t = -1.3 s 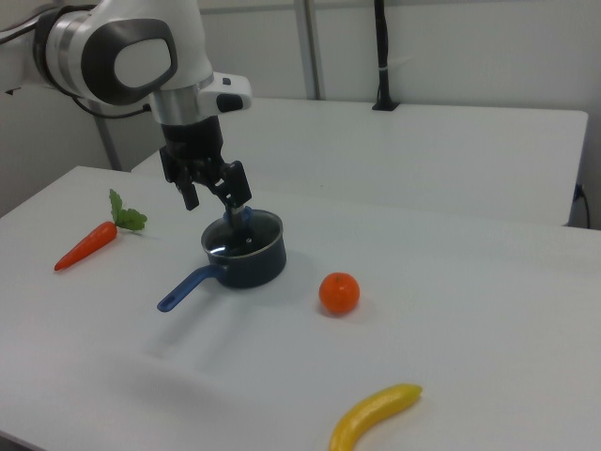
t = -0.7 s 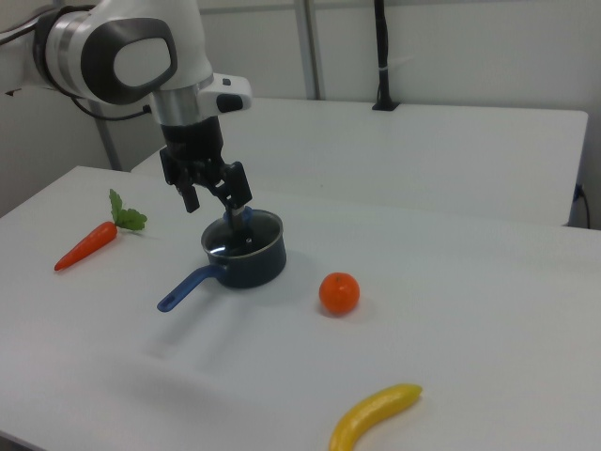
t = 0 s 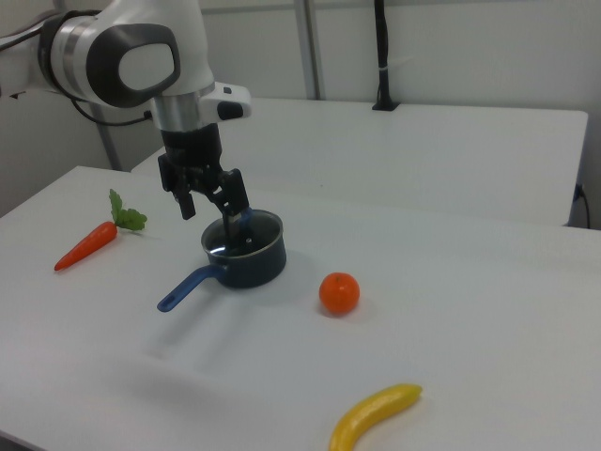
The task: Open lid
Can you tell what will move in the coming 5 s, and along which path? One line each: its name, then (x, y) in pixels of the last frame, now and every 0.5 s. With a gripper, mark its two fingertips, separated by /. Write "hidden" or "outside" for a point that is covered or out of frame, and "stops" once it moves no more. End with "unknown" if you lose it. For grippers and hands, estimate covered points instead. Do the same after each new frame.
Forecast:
glass lid with blue knob: (242, 232) (242, 232) (242, 232) (242, 232) (242, 232) (242, 232) (242, 232) (242, 232) (242, 233) (242, 233) (244, 215)
gripper: (232, 233)/(193, 218) (235, 226)/(195, 212) (260, 219)/(229, 201) (245, 209)/(240, 182) (230, 225)/(236, 198) (238, 224)/(244, 196) (243, 227)/(249, 200) (242, 228)/(247, 204) (244, 229)/(247, 211) (243, 229)/(247, 212) (242, 206)/(245, 188)

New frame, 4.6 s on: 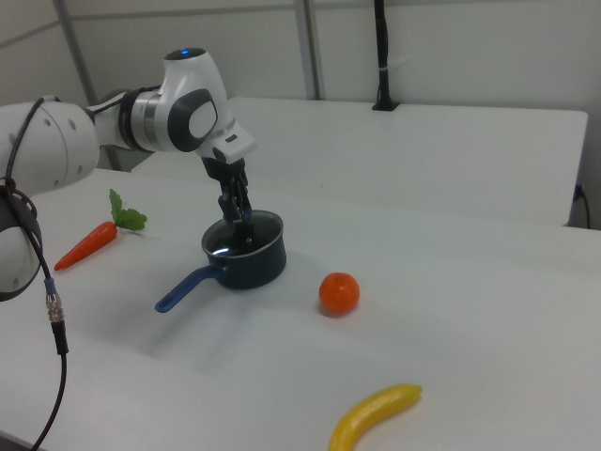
glass lid with blue knob: (242, 233) (244, 210) (262, 259) (278, 306) (288, 338) (296, 352) stops
gripper: (243, 228)/(247, 211) (245, 204)/(247, 186) (265, 252)/(261, 232) (283, 300)/(274, 279) (295, 332)/(284, 310) (303, 345)/(292, 323) (306, 350)/(294, 327) (308, 351)/(294, 324) (285, 293)/(263, 265) (214, 227)/(184, 211) unknown

